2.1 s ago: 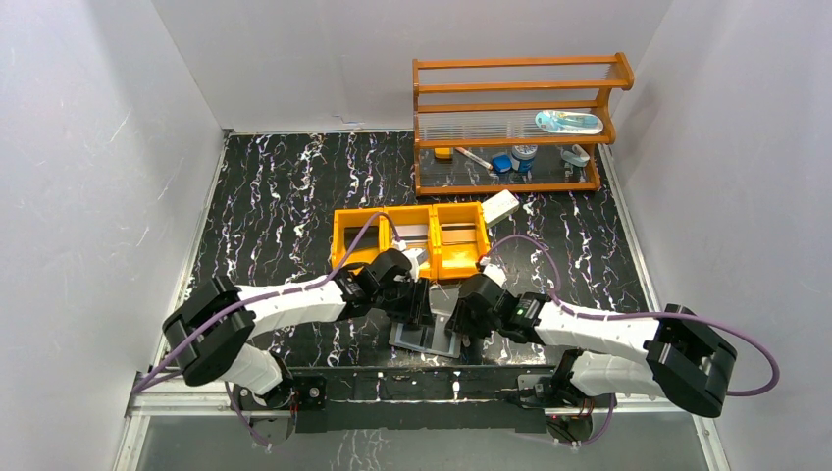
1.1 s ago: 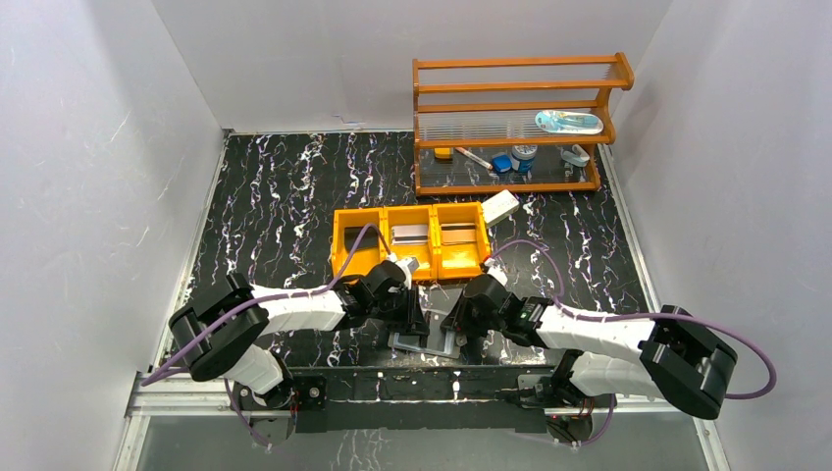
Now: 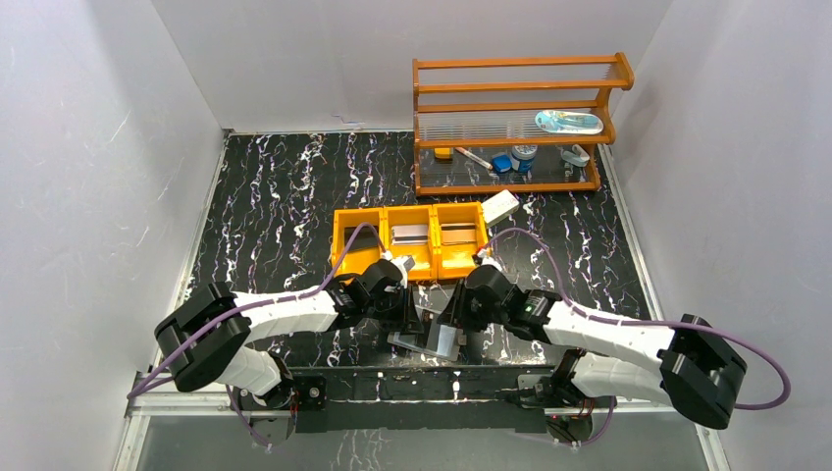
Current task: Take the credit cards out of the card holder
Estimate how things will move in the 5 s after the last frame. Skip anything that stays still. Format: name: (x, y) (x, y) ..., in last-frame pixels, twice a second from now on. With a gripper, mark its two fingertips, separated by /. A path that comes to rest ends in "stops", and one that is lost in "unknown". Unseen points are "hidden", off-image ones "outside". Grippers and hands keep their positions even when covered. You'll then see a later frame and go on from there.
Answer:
black credit card: (416, 328) (416, 328) (416, 329) (411, 321) (403, 310) (395, 300) (382, 294) (375, 286) (379, 285) (388, 284) (391, 284)
robot's left gripper: (423, 330)/(423, 330) (423, 330)/(425, 330) (429, 331)/(431, 331) (427, 331)/(427, 331) (416, 321)/(416, 321) (389, 298)/(389, 298) (381, 298)/(381, 298) (377, 294)/(377, 294) (380, 291)/(380, 291) (387, 290)/(387, 290) (389, 292)/(389, 292)
robot's right gripper: (438, 319)/(447, 321) (437, 330)/(446, 333) (435, 329)/(443, 333) (437, 328)/(445, 332) (442, 320)/(452, 323) (426, 307)/(436, 310) (420, 325)/(431, 327) (417, 308)/(441, 312) (410, 292)/(429, 294) (399, 287)/(406, 286) (397, 286)/(398, 285)

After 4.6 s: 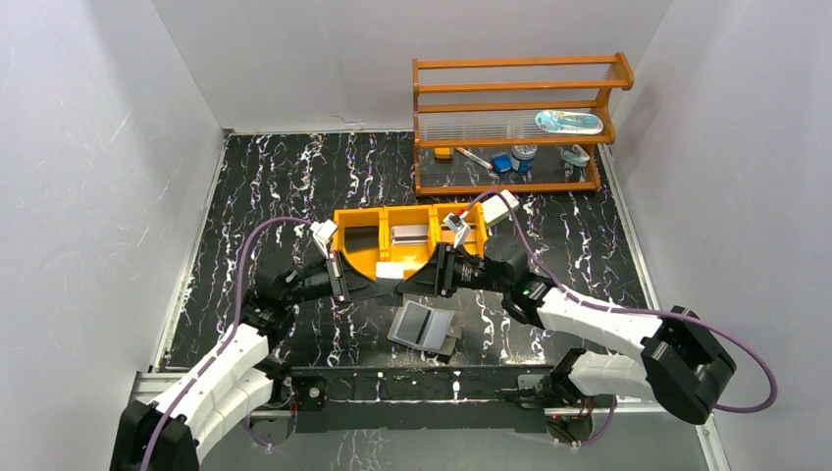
black credit card: (390, 284) (391, 285) (393, 284) (396, 267) (397, 246) hidden hidden hidden hidden hidden (364, 238)
robot's left gripper: (387, 290)/(387, 290) (389, 292)/(389, 292) (385, 295)/(390, 293) (304, 252)/(339, 243) (252, 263)/(284, 243) (250, 256)/(283, 237) stops
robot's right gripper: (399, 287)/(406, 286) (397, 285)/(398, 285) (395, 284)/(395, 284) (399, 260)/(399, 260) (384, 233)/(384, 233) (356, 229)/(356, 229) (358, 233)/(358, 233) (364, 223)/(364, 223) (364, 227)/(365, 224) (362, 237)/(364, 226) (357, 231)/(360, 223)

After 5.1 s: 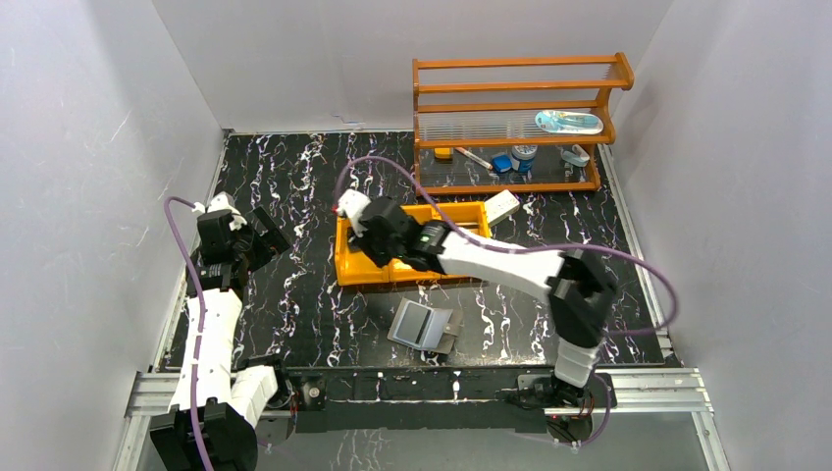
robot's left gripper: (258, 256)/(288, 237) (261, 253)/(292, 236) (287, 245)/(315, 237) (299, 253)/(330, 247) (324, 259)/(346, 255) (383, 300)/(401, 302) (397, 317)/(409, 317) (412, 317)/(417, 317) (408, 327)/(411, 327) (406, 329)/(409, 329) (400, 330)/(405, 330)
robot's right gripper: (365, 252)/(369, 246) (406, 315)/(413, 312) (418, 334)/(426, 334) (423, 324)/(434, 328) (426, 323)/(436, 326) (425, 318)/(434, 322) (428, 318)/(435, 321) (428, 319)/(434, 322) (427, 319)/(432, 323) (430, 321)/(430, 321) (436, 319)/(436, 319)

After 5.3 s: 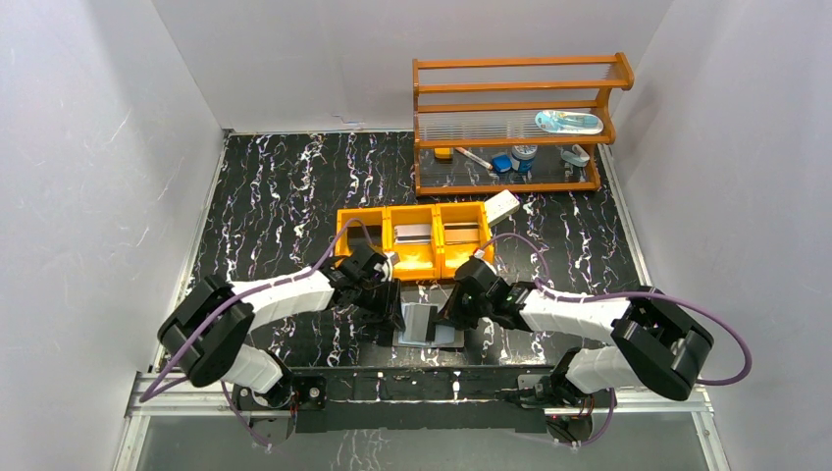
robot's left gripper: (397, 328)/(405, 328) (415, 306)/(430, 307) (414, 321)/(425, 320) (412, 322)/(420, 322) (411, 322)/(418, 322) (410, 322)/(416, 322) (403, 324)/(410, 324) (424, 299)/(435, 299) (420, 326)/(425, 326) stops

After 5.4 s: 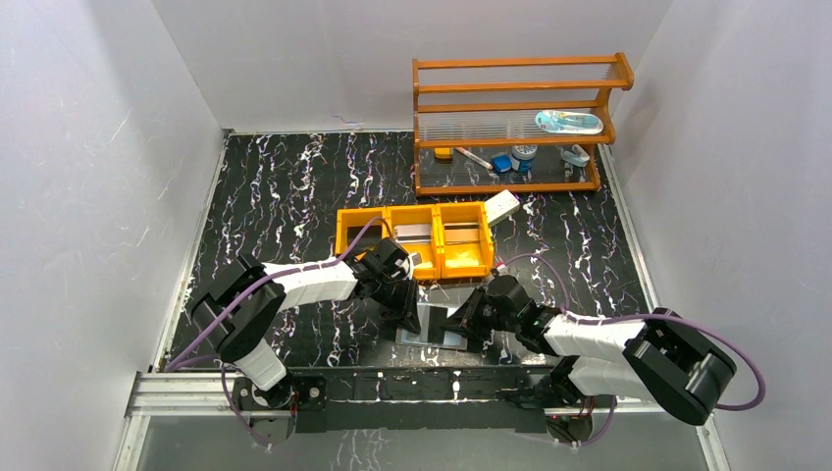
black credit card: (435, 325) (435, 324) (435, 320) (445, 313) (434, 302) (423, 292) (420, 291) (418, 290) (407, 280) (379, 258) (363, 241)
robot's left gripper: (419, 331)/(420, 331) (420, 333)/(421, 333) (420, 334)/(421, 334) (415, 328)/(420, 328) (407, 310)/(425, 309) (403, 295)/(414, 289) (416, 288)/(418, 286) (418, 292)/(418, 292) (417, 294)/(417, 294) (402, 273)/(402, 273) (367, 245)/(367, 245)
robot's right gripper: (443, 323)/(445, 325) (436, 319)/(441, 324) (435, 320)/(439, 323) (443, 316)/(443, 316) (452, 308)/(452, 308) (436, 293)/(436, 293) (429, 290)/(429, 290) (427, 289)/(427, 289) (428, 289)/(429, 292) (435, 288)/(444, 298) (439, 294)/(451, 304)

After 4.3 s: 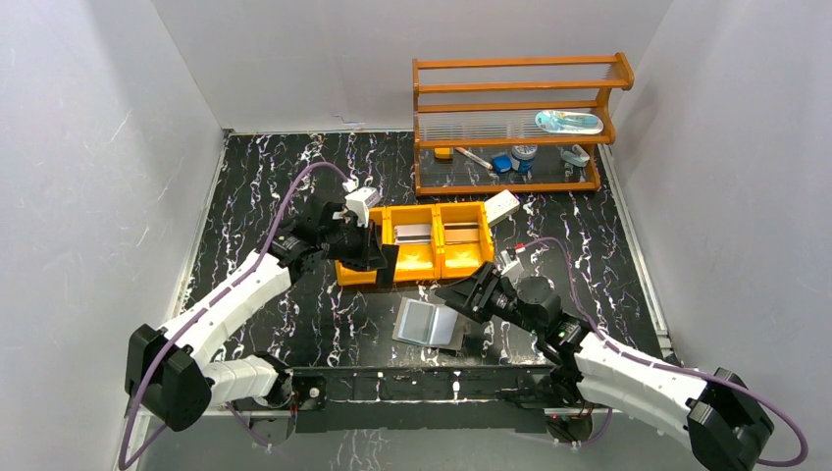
black credit card: (386, 265) (365, 243) hidden hidden hidden hidden hidden (364, 237) stops
robot's left gripper: (388, 263)/(388, 263) (357, 234)/(357, 234) (360, 228)/(360, 228) (361, 225)/(361, 225) (362, 227)/(362, 228) (360, 225)/(362, 231) (355, 208)/(366, 229) (344, 211)/(375, 228) (327, 259)/(362, 263) (323, 270)/(358, 274) (325, 277)/(360, 280)
robot's right gripper: (437, 290)/(447, 300) (440, 295)/(453, 305) (445, 293)/(458, 303) (448, 293)/(461, 305) (450, 294)/(464, 307) (450, 294)/(464, 307) (449, 295)/(463, 309) (439, 289)/(454, 299) (412, 295)/(437, 301) (409, 306)/(438, 312) (407, 308)/(432, 313)

